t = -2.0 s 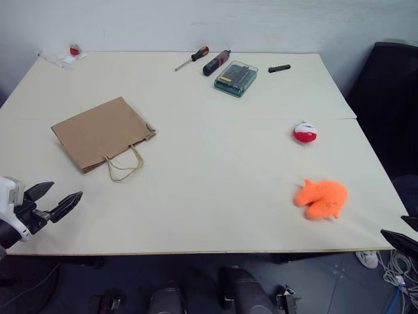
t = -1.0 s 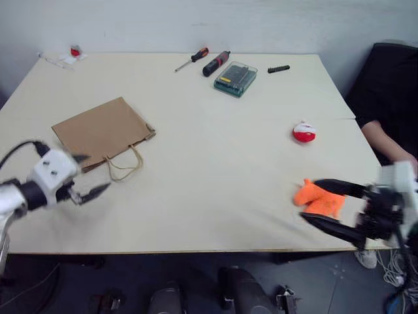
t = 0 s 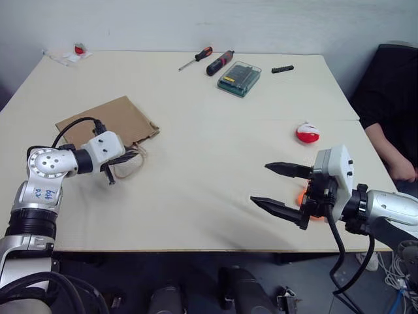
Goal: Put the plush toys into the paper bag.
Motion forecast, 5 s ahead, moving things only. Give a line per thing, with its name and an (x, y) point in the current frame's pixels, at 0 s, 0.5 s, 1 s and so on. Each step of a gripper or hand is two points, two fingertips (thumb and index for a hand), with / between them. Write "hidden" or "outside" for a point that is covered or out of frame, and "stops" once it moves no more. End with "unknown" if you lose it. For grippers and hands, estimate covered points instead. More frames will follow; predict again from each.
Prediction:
brown paper bag: (108, 133) (146, 156) (177, 171) (176, 169) (174, 167) (174, 165) (172, 165) (173, 162) (171, 165) (168, 166) (166, 164)
orange plush toy: (323, 198) (323, 198) (323, 198) (323, 198) (323, 198) (323, 198) (323, 198) (323, 198) (285, 176) (231, 148) hidden
left gripper: (135, 150)/(138, 153) (187, 153)/(189, 156) (212, 148)/(213, 151) (198, 132)/(200, 135) (184, 117)/(186, 120) (184, 118)/(185, 120) (190, 118)/(191, 120) (187, 114)/(189, 116) (187, 119)/(189, 121) (198, 119)/(199, 122) (214, 118)/(215, 121)
right gripper: (265, 166)/(250, 198) (255, 164)/(241, 189) (232, 164)/(221, 179) (221, 169)/(214, 179) (210, 174)/(207, 178) (251, 167)/(250, 170) (361, 208)/(328, 213) (341, 202)/(318, 197) (287, 177)/(281, 178) (223, 151)/(219, 154) (196, 155)/(193, 158)
human hand on the left: (415, 173)/(412, 182) (408, 174)/(404, 184) (408, 173)/(403, 184) (408, 173)/(404, 183) (409, 173)/(404, 183) (412, 175)/(408, 184) (411, 174)/(408, 183) (417, 177)/(413, 185) (414, 172)/(411, 181) (414, 168)/(410, 177) (412, 166)/(408, 175)

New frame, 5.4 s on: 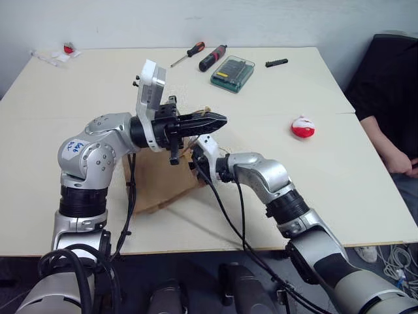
brown paper bag: (165, 164) (165, 160) (175, 155) (179, 154) (179, 157) (177, 158) (176, 159) (177, 159) (173, 166) (169, 172) (167, 173)
orange plush toy: hidden hidden (195, 159) (193, 164) (191, 172) (189, 172) (189, 173) (192, 172) (193, 172) (190, 176) (191, 176)
red and white Santa plush toy: (302, 128) (302, 128) (302, 128) (302, 128) (302, 128) (301, 127) (286, 130) (221, 146) (200, 150) hidden hidden
left gripper: (227, 118)/(227, 121) (228, 123)/(229, 125) (208, 119)/(209, 122) (179, 110)/(180, 113) (177, 107)/(178, 110) (184, 104)/(185, 106) (190, 109)/(191, 111) (209, 115)/(210, 118) (219, 124)/(220, 127) (214, 119)/(216, 123) (205, 116)/(206, 119)
right gripper: (174, 158)/(172, 162) (169, 159)/(167, 166) (188, 156)/(180, 170) (242, 153)/(225, 168) (319, 160)/(294, 167) (307, 122)/(293, 126) (289, 127)/(280, 131) (223, 145)/(218, 149) (199, 148)/(195, 152) (185, 150)/(182, 156) (226, 167)/(214, 172)

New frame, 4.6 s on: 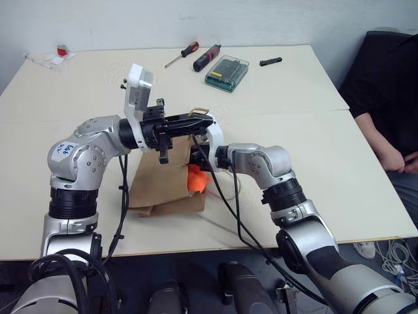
brown paper bag: (168, 173) (167, 173) (167, 172) (176, 167) (198, 156) (226, 145) (221, 140) (210, 139) (206, 140) (206, 140) (200, 139)
orange plush toy: (189, 177) (191, 176) (191, 175) (197, 169) (212, 156) (230, 146) (222, 143) (212, 145) (208, 145) (208, 145) (199, 141)
red and white Santa plush toy: hidden hidden hidden hidden hidden (233, 130) (215, 131) (201, 133) (198, 134) (198, 134) (195, 130)
left gripper: (213, 118)/(214, 121) (203, 115)/(204, 118) (200, 114)/(201, 117) (200, 109)/(202, 112) (202, 96)/(204, 98) (208, 79)/(210, 81) (195, 82)/(200, 92) (170, 108)/(181, 130) (172, 109)/(184, 127) (174, 148)/(185, 172) (186, 141)/(208, 159)
right gripper: (182, 151)/(179, 157) (237, 171)/(222, 176) (244, 177)/(231, 180) (238, 153)/(235, 156) (260, 122)/(258, 124) (286, 97)/(283, 100) (300, 100)/(293, 107) (306, 124)/(294, 135) (281, 140)/(272, 150) (244, 158)/(242, 160) (201, 166)/(199, 167)
human hand on the left: (404, 163)/(400, 172) (405, 163)/(401, 173) (405, 163)/(401, 172) (408, 166)/(404, 175) (408, 166)/(404, 175) outside outside outside (413, 171)/(410, 181) stops
human hand on the right: (404, 159)/(406, 169) (404, 159)/(406, 170) (403, 159)/(405, 170) (407, 161)/(408, 172) (408, 162)/(409, 173) outside outside outside outside (415, 169)/(415, 179) (411, 167)/(413, 177)

